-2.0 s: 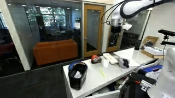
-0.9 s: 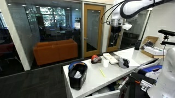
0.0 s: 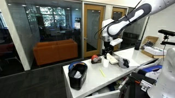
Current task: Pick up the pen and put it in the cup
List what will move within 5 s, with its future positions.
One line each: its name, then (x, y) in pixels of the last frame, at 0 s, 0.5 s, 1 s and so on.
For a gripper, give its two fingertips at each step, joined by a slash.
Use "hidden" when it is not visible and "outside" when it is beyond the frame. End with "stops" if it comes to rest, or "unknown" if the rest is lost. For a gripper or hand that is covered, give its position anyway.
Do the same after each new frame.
gripper: (111, 55)/(106, 58) (109, 63)/(104, 66) (107, 67)/(100, 69) (107, 70)/(100, 71) (107, 70)/(99, 71) (106, 70)/(99, 71) (106, 70)/(99, 71) (106, 72)/(99, 73) (106, 72)/(99, 73) (103, 72)/(99, 73) (101, 73)/(100, 73)

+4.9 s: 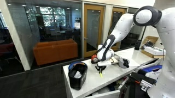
yellow pen: (101, 73) (101, 73) (102, 70) (102, 65) (103, 62) (104, 61) (105, 59) (106, 60) (106, 60) (106, 59) (107, 57)
gripper: (101, 73)/(100, 73) (101, 72)/(100, 72) (102, 69)/(101, 69) (102, 65)/(101, 65) (103, 61)/(102, 61) (105, 58)/(104, 58) (106, 58)/(105, 58) (107, 59)/(106, 59) (107, 58)/(106, 58) (108, 57)/(107, 57) (107, 56)/(106, 56)

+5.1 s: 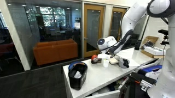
yellow pen: (107, 56) (107, 56) (108, 57) (108, 58) (108, 59) (108, 60) (107, 61) stops
gripper: (106, 56)/(105, 55) (106, 55)/(105, 55) (107, 56)/(106, 56) (107, 57)/(106, 57) (108, 59)/(107, 59) (107, 60)/(106, 60) (109, 60)/(105, 60) (109, 58)/(103, 58) (109, 59)/(102, 59) (108, 59)/(101, 59) (107, 59)/(100, 59)

